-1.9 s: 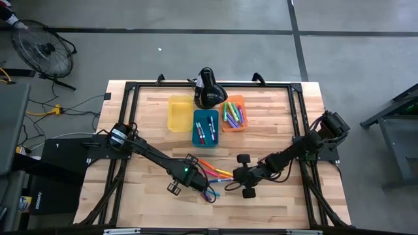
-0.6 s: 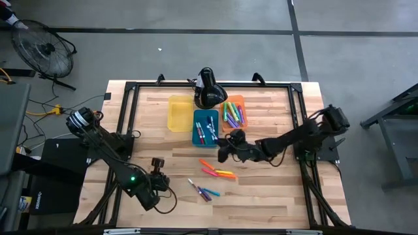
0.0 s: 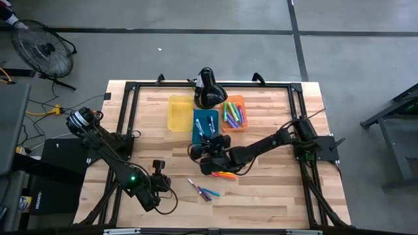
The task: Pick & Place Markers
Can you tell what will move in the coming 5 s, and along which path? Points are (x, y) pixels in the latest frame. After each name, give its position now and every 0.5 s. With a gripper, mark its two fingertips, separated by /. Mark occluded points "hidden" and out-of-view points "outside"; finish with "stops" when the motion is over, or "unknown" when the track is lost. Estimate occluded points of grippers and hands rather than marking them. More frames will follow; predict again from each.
white marker with blue cap: (201, 130) (204, 128) (209, 130) (211, 133) stops
robot's right gripper: (200, 135)/(201, 135) (204, 133)/(205, 132) (208, 134)/(210, 134) (205, 135)/(209, 134) (199, 166)/(202, 162) (192, 188)/(193, 183) (187, 189)/(188, 184) (186, 185)/(188, 181) (191, 184)/(194, 180) (191, 186)/(193, 182) (193, 188)/(195, 184)

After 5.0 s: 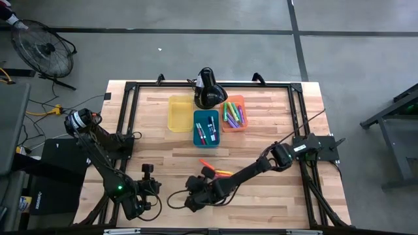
robot's right gripper: (193, 188)/(195, 184) (196, 188)/(196, 188) (193, 189)/(193, 188) (187, 179)/(188, 179) (198, 139)/(199, 138) (203, 125)/(203, 125) (208, 128)/(208, 128) (205, 126)/(206, 125) (202, 151)/(206, 146) (204, 166)/(208, 158) (204, 167)/(208, 159)

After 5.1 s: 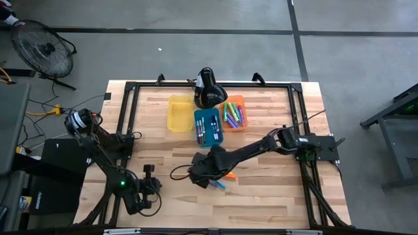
orange highlighter: hidden hidden hidden hidden hidden hidden (182, 167) (179, 166) (174, 165) (170, 164) (170, 164)
robot's left gripper: (162, 186)/(162, 186) (162, 185)/(162, 185) (164, 183)/(164, 183) (165, 180)/(165, 180) (161, 174)/(161, 174) (162, 172)/(162, 172) (163, 168)/(162, 173) (170, 160)/(168, 170) stops
robot's right gripper: (204, 167)/(208, 160) (204, 164)/(208, 157) (205, 165)/(209, 158) (206, 165)/(208, 161) (207, 164)/(207, 163) (198, 162)/(199, 161) (182, 167)/(182, 166) (170, 169)/(171, 168) (171, 166)/(171, 165) (167, 165)/(168, 163) (167, 164)/(168, 163)

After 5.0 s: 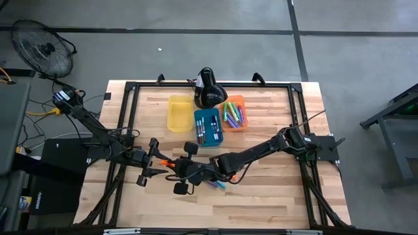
orange highlighter: (170, 164) (168, 166) (168, 160) (169, 153) (172, 136) (172, 118) (172, 114) hidden hidden hidden hidden
robot's left gripper: (171, 162)/(168, 172) (170, 165)/(169, 168) (170, 165)/(169, 168) (172, 154)/(172, 156) (181, 134)/(181, 136) (180, 117)/(181, 119) (181, 114)/(182, 115) (183, 116)/(184, 119) (182, 117)/(183, 120) (179, 115)/(180, 121) (179, 125)/(180, 133)
robot's right gripper: (167, 164)/(168, 163) (167, 166)/(167, 165) (168, 167)/(169, 163) (188, 152)/(193, 145) (203, 158)/(208, 153) (205, 164)/(210, 158) (205, 164)/(210, 158) (206, 164)/(211, 158) (206, 164)/(211, 158) (210, 165)/(214, 159) (224, 170)/(226, 163)

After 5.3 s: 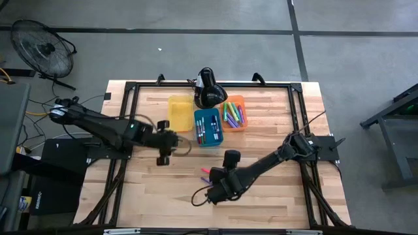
robot's left gripper: (176, 140)/(176, 148) (167, 161)/(167, 169) (167, 167)/(167, 175) (169, 169)/(169, 178) stops

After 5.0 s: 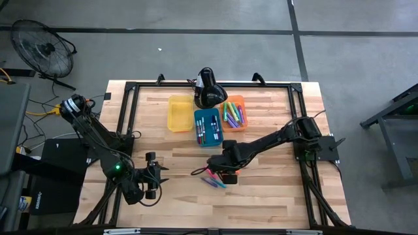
robot's left gripper: (169, 170)/(169, 178) (169, 170)/(169, 178) (169, 170)/(169, 179) (169, 171)/(169, 179) (169, 171)/(169, 179) (169, 171)/(169, 179) (170, 170)/(170, 178) (177, 172)/(177, 181) (184, 170)/(184, 180) (188, 177)/(187, 185) (187, 181)/(187, 183)
robot's right gripper: (226, 165)/(226, 159) (228, 166)/(228, 160) (229, 168)/(228, 162) (228, 170)/(228, 166) (226, 169)/(226, 167) (222, 167)/(222, 165) (211, 166)/(211, 165) (193, 174)/(194, 172) (185, 178)/(185, 176) stops

